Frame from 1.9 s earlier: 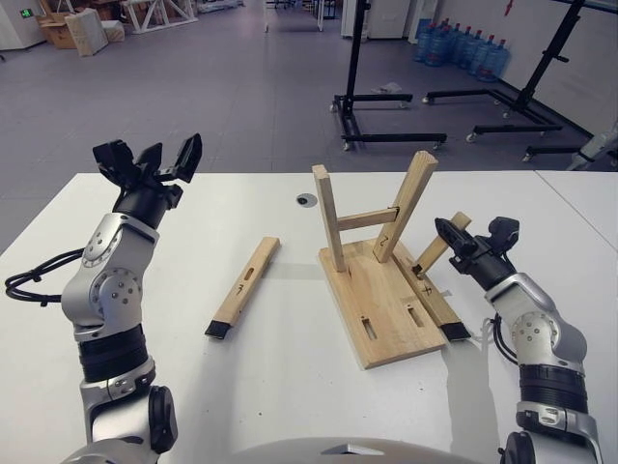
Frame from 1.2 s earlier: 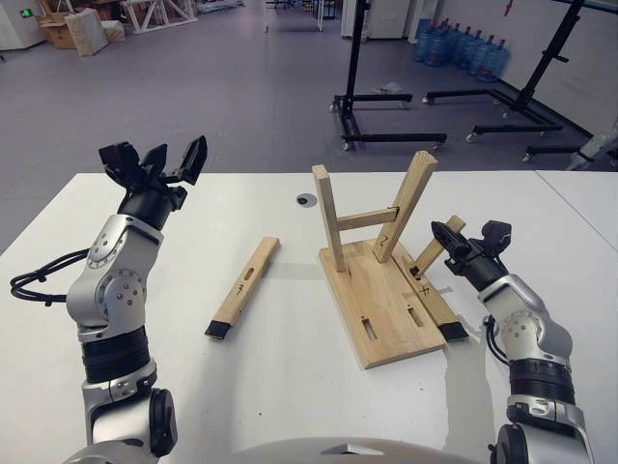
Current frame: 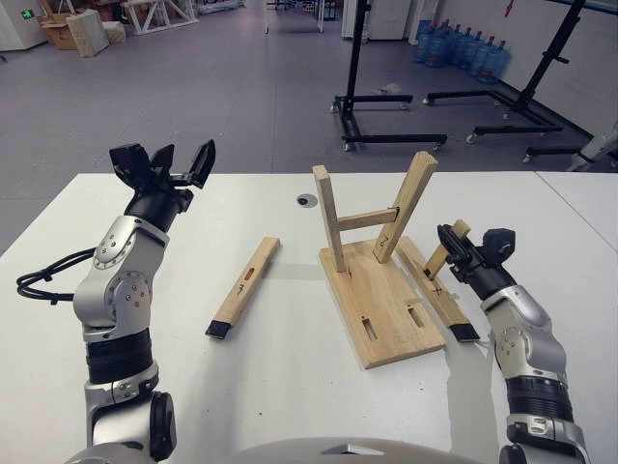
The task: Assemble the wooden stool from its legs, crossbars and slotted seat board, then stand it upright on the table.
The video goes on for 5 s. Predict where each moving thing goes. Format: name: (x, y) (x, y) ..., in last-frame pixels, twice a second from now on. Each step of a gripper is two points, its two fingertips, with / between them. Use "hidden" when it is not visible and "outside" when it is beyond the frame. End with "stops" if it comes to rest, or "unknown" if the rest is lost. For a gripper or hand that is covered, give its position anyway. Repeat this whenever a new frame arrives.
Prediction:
left gripper: (173, 144)/(212, 139) (176, 144)/(216, 140) (178, 145)/(218, 141) (178, 144)/(218, 140) (178, 144)/(218, 140) (179, 144)/(220, 141) (181, 145)/(221, 143) (183, 149)/(223, 147) (182, 172)/(218, 170) (202, 206)/(243, 210) (207, 210)/(249, 215)
right gripper: (438, 226)/(453, 226) (437, 228)/(451, 228) (432, 232)/(448, 230) (426, 226)/(452, 225) (468, 140)/(492, 142) (491, 123)/(509, 119) (454, 181)/(466, 167) (456, 168)/(492, 164) (518, 166)/(545, 157) (463, 255)/(487, 246) (436, 287)/(462, 278)

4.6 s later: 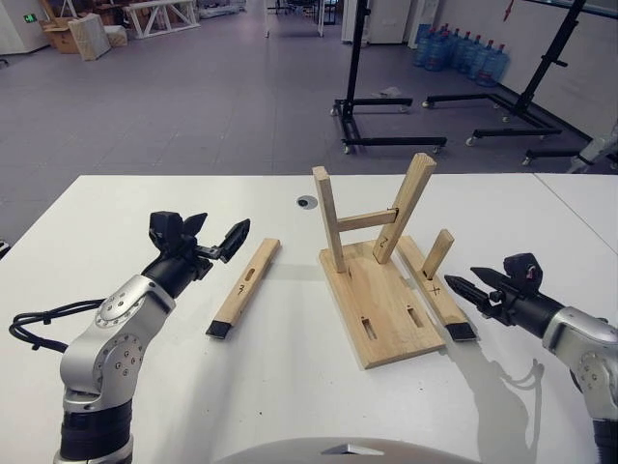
wooden leg with crossbar: (436, 277) (436, 276) (436, 275) (488, 168) (492, 85) (377, 119) (343, 146) (336, 153) (333, 156) (326, 174) (326, 215)
left gripper: (207, 213)/(249, 218) (207, 209)/(249, 215) (207, 205)/(249, 211) (226, 171)/(255, 179) (250, 140)/(259, 140) (285, 133)/(281, 102) (308, 120)/(302, 87) (313, 112)/(307, 89) (309, 113)/(307, 98) (302, 131)/(306, 123) (312, 175)/(323, 177)
right gripper: (445, 276)/(470, 268) (433, 289)/(460, 280) (421, 302)/(450, 293) (466, 215)/(494, 210) (467, 155)/(495, 149) (364, 199)/(389, 183) (336, 221)/(358, 205) (330, 225)/(351, 209) (327, 226)/(346, 210) (367, 234)/(374, 210) (432, 276)/(448, 242)

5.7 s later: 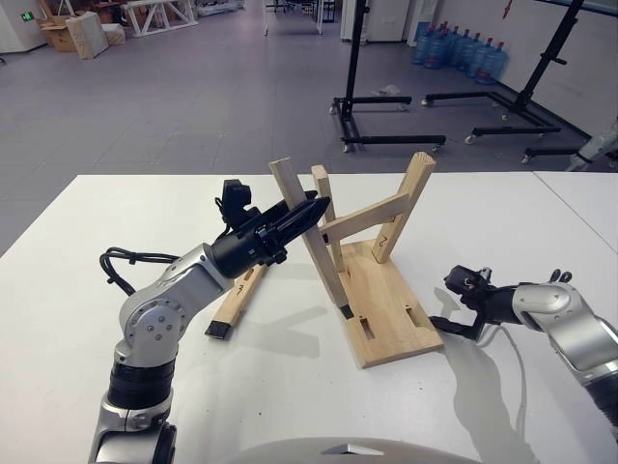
wooden stool seat with two legs and crossbar: (376, 271) (349, 266) (350, 266) (350, 266) (350, 266) (350, 266) (350, 266) (350, 266) (351, 260) (352, 259) (357, 263)
wooden leg with crossbar: (326, 231) (311, 231) (311, 222) (309, 227) (312, 249) (313, 252) (313, 256) (313, 259) (318, 259) (323, 267) (337, 284)
left gripper: (317, 191)/(330, 198) (305, 193)/(315, 204) (311, 185)/(320, 200) (309, 193)/(319, 211) (311, 215)/(314, 231) (312, 218)/(315, 234) (312, 222)/(315, 240) (313, 227)/(315, 246) (319, 229)/(321, 251) (324, 244)/(325, 270) (341, 263)/(342, 290)
right gripper: (429, 318)/(444, 280) (384, 316)/(403, 277) (392, 300)/(416, 266) (386, 299)/(409, 265) (384, 298)/(408, 263) (381, 287)/(405, 252) (380, 287)/(403, 252) (379, 287)/(402, 252) (375, 288)/(399, 253) (372, 291)/(395, 255) (373, 296)/(392, 256)

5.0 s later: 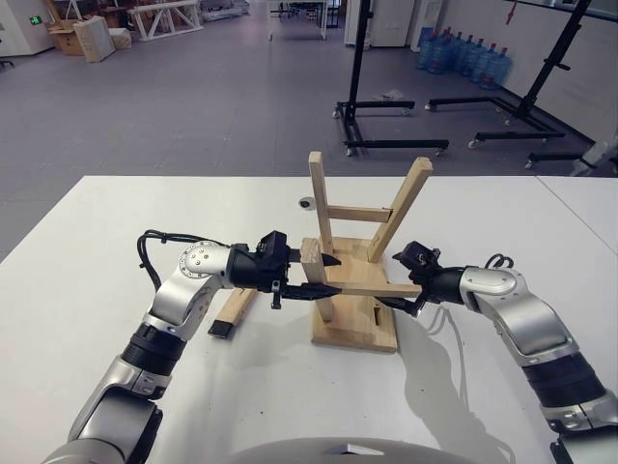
wooden stool seat with two legs and crossbar: (357, 263) (365, 270) (351, 276) stops
wooden leg with crossbar: (337, 284) (340, 294) (329, 309) stops
slotted wooden leg marked 3: (244, 286) (244, 286) (244, 286) (244, 286) (244, 286) (244, 286) (244, 286) (233, 255) (245, 183) (314, 112) (352, 95)
left gripper: (341, 263)/(342, 290) (341, 277)/(341, 309) (300, 292)/(307, 332) (232, 245)/(261, 269) (205, 244)/(247, 256) (221, 282)/(260, 292) (223, 293)/(253, 300) (216, 267)/(238, 271) (221, 208)/(246, 211) (273, 162)/(297, 164) (304, 151)/(330, 154)
right gripper: (373, 296)/(392, 256) (375, 296)/(396, 257) (378, 291)/(403, 259) (388, 293)/(416, 262) (390, 295)/(420, 265) (383, 298)/(412, 268) (381, 297)/(410, 268) (391, 284)/(422, 257) (399, 222)/(434, 189) (380, 109)/(419, 56) (355, 55)/(400, 1)

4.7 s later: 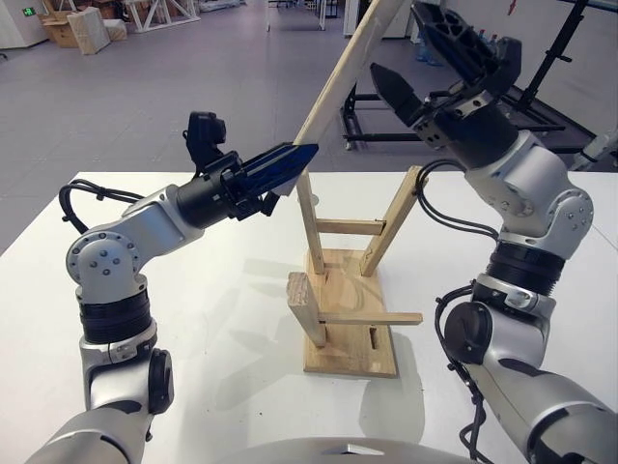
wooden stool seat with two legs and crossbar: (351, 276) (351, 276) (351, 276) (351, 276) (351, 276) (351, 276) (351, 276) (347, 279) (344, 280) (343, 280) (340, 281)
wooden leg with crossbar: (328, 310) (328, 310) (328, 310) (328, 310) (328, 310) (328, 310) (328, 310) (317, 311) (311, 311) (307, 309) (298, 308)
slotted wooden leg marked 3: (341, 84) (359, 102) (364, 104) (373, 109) (398, 138) (434, 193) (471, 247) (472, 283) (460, 304) (443, 310) (427, 315)
left gripper: (294, 143)/(318, 146) (311, 156)/(338, 160) (313, 161)/(340, 166) (315, 152)/(337, 156) (301, 144)/(314, 145) (265, 155)/(276, 155) (230, 166)/(237, 164) (226, 173)/(233, 173) (231, 178)/(239, 178) (237, 182)/(244, 181) (241, 184)/(249, 184)
right gripper: (372, 64)/(413, 3) (344, 48)/(391, 0) (340, 47)/(366, 3) (354, 50)/(367, 23) (382, 92)/(385, 75) (414, 162)/(415, 140) (445, 232)/(444, 206) (444, 273)/(442, 243) (432, 293)/(430, 262) (416, 300)/(415, 269) (401, 304)/(403, 274)

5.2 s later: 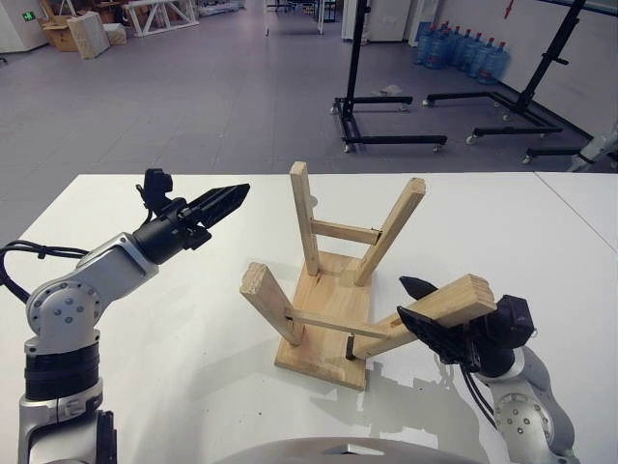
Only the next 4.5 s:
wooden stool seat with two legs and crossbar: (338, 281) (338, 281) (337, 282) (333, 281) (328, 280) (314, 257) (304, 243) (302, 240) stops
wooden leg with crossbar: (295, 308) (295, 308) (293, 308) (287, 307) (284, 300) (263, 263) (249, 240) (247, 235) (245, 231) (248, 230)
slotted wooden leg marked 3: (423, 318) (422, 320) (418, 323) (407, 329) (388, 323) (345, 290) (317, 268) (310, 263) (303, 258) (303, 257)
left gripper: (242, 186)/(250, 185) (244, 186)/(252, 186) (246, 187)/(254, 187) (249, 189)/(257, 189) (252, 190)/(260, 190) (212, 71)/(242, 71) (203, 34)/(240, 39) (241, 121)/(261, 136) (279, 207)/(282, 233) (272, 180)/(274, 207)
right gripper: (397, 307)/(400, 277) (394, 311)/(397, 280) (387, 317)/(391, 285) (373, 330)/(378, 295) (354, 318)/(359, 286) (312, 283)/(322, 257) (285, 260)/(298, 237) (280, 254)/(294, 232) (275, 247)/(289, 227) (274, 246)/(288, 226)

